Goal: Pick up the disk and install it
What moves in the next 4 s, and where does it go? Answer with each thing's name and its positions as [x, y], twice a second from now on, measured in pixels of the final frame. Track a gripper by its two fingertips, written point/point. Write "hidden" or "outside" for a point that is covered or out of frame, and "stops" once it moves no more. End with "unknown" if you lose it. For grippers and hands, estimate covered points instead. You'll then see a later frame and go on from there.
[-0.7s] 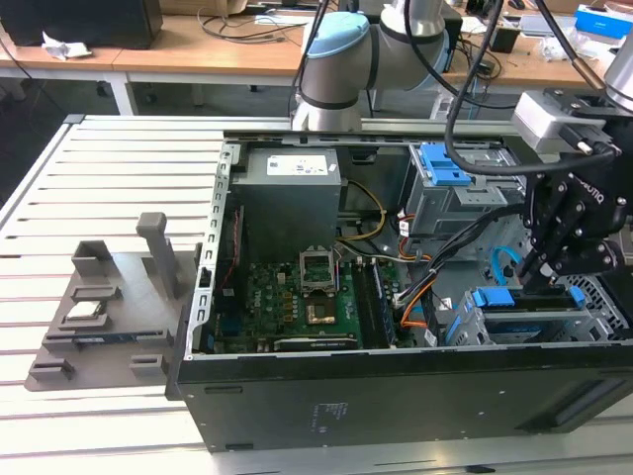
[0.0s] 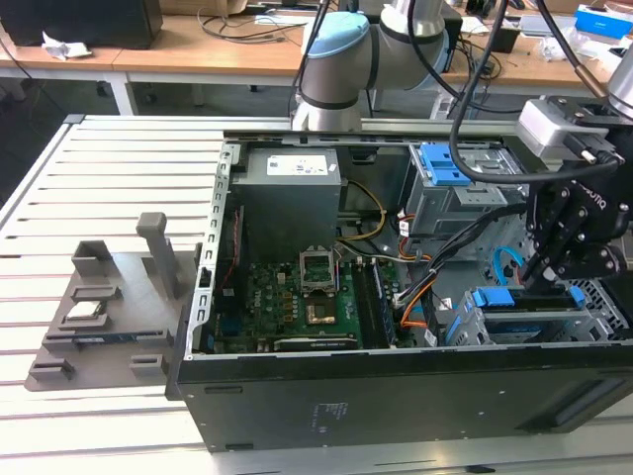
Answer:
black Robotiq gripper: [523, 287]/[531, 294] [523, 288]/[531, 295] [523, 288]/[531, 295] [522, 289]/[529, 296] [521, 290]/[528, 296] [520, 290]/[527, 297] [527, 279]/[535, 286] [532, 265]/[540, 272] [535, 257]/[543, 264]

